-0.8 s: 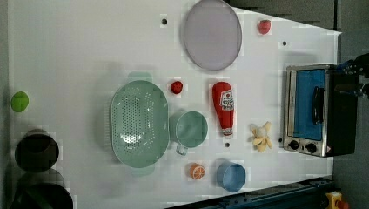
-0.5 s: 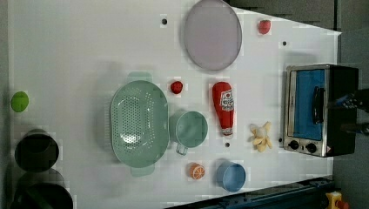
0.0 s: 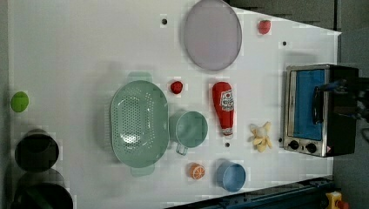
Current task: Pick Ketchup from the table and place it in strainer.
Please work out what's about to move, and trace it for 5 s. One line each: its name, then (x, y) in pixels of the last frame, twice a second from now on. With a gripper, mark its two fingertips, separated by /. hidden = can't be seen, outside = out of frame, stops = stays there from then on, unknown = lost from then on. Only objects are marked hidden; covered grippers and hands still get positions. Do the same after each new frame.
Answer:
red ketchup bottle: (224, 107) (224, 107) (224, 107) (224, 106) (224, 105) (234, 102) (261, 98) (261, 101) (215, 115) (178, 122) (141, 129)
robot gripper: (320, 88)/(334, 110) (283, 95)/(293, 108) (247, 102)/(253, 106) (229, 106)/(233, 107) (223, 109)/(226, 110) (230, 109)/(233, 110) (256, 107)/(259, 108) (256, 112)/(260, 113) (209, 125)/(214, 126) (170, 130)/(175, 131) (131, 135)/(136, 136)

